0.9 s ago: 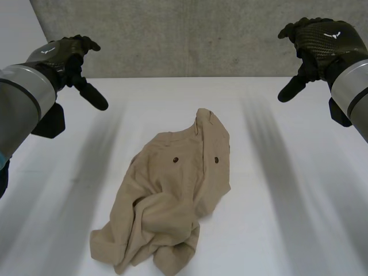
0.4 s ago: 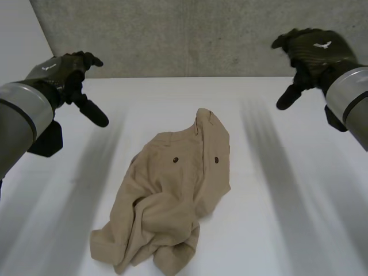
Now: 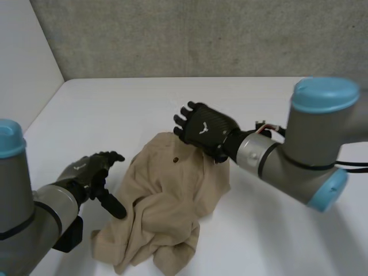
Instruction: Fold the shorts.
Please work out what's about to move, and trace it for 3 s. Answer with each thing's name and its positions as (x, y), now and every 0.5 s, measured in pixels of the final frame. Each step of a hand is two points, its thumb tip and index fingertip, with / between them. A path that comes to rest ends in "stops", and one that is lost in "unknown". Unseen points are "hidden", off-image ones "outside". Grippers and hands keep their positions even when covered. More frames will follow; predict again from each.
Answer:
tan shorts: (168, 194) (177, 194) (185, 205) (185, 205) (170, 81) (166, 61) (174, 145)
left five-fingered robot hand: (122, 214)/(122, 159) (129, 170)/(132, 159) (132, 152)/(136, 142) (135, 150)/(141, 138) outside outside (147, 186)/(160, 141)
right five-fingered robot hand: (201, 150)/(176, 132) (219, 194)/(214, 191) (254, 137)/(233, 96) (221, 174)/(202, 140) outside outside (231, 164)/(221, 152)

